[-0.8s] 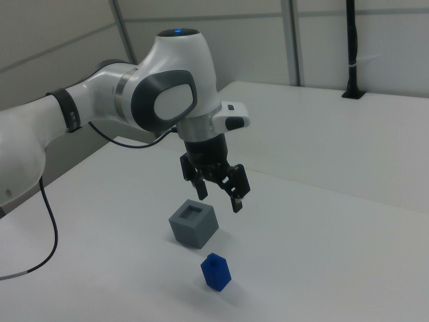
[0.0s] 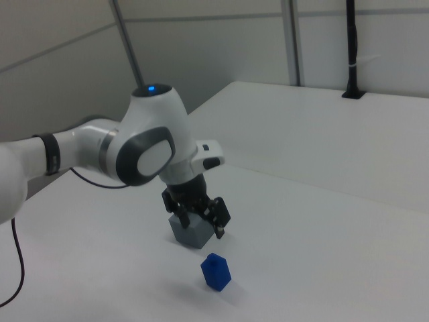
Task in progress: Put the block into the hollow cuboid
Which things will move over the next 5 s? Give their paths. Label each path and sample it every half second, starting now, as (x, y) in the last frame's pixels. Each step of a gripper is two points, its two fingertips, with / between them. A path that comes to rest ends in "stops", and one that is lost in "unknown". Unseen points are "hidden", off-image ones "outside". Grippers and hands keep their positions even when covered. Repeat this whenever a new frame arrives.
blue block: (216, 272) (216, 272) (216, 272) (214, 253) (212, 233) (207, 216) (196, 209) (188, 204) stops
gripper: (220, 235)/(189, 226) (218, 262)/(186, 253) (224, 276)/(193, 267) (226, 272)/(205, 267) (222, 256)/(205, 253) (208, 213)/(194, 207) (198, 200)/(185, 194) (189, 203)/(176, 197) (190, 205)/(177, 200) (193, 206)/(174, 198) (204, 200)/(179, 193)

